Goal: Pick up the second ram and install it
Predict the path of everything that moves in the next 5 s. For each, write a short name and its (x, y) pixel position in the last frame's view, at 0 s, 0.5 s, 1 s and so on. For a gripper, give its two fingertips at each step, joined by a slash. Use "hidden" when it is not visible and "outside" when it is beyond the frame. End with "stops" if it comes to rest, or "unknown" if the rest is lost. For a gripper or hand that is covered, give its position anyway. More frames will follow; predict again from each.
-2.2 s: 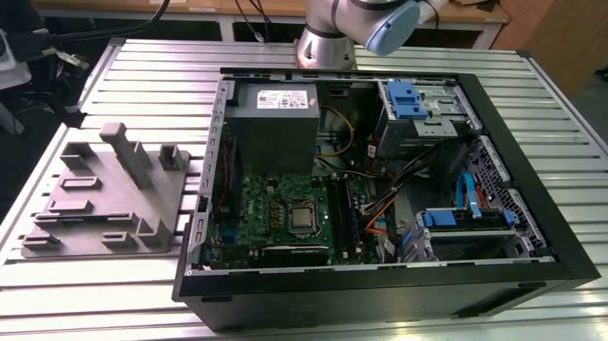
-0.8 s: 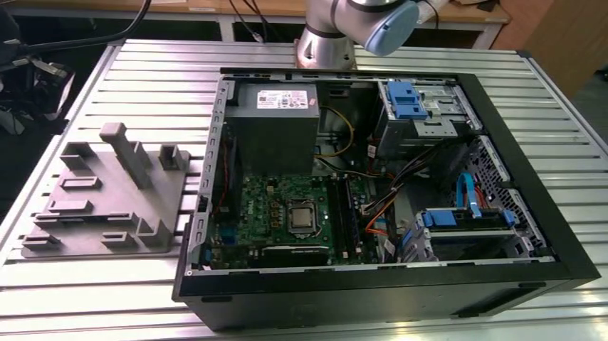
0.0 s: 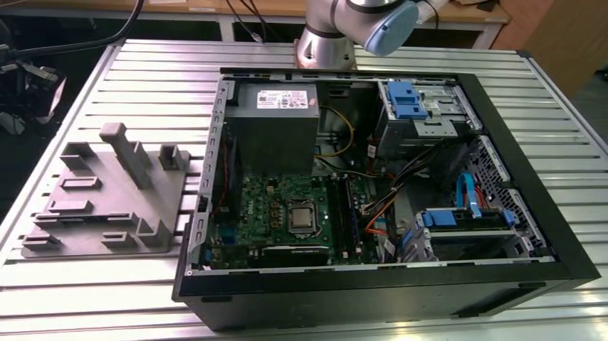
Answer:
gripper: (59, 144)/(58, 144) (59, 145)/(59, 145) (60, 148)/(59, 148) (62, 152)/(62, 152) (65, 156)/(65, 156) (65, 156)/(65, 156) (64, 157)/(64, 157) (64, 160)/(64, 160) (64, 163)/(64, 163) stops

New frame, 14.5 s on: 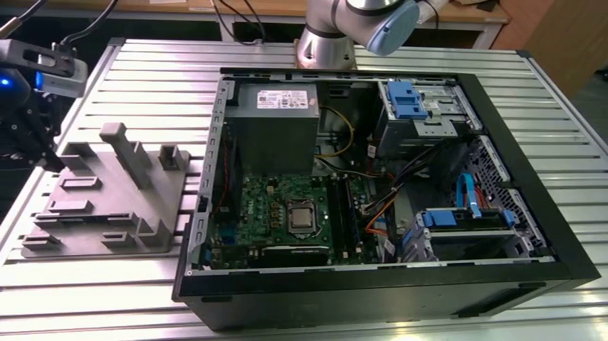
gripper: (63, 179)/(63, 179) (63, 180)/(63, 181) (63, 182)/(63, 182) (64, 184)/(64, 184) (64, 184)/(64, 184) (66, 187)/(66, 188) (68, 192)/(68, 192) (71, 196)/(71, 196) (73, 200)/(73, 200) (74, 204)/(74, 204) (75, 208)/(75, 209)

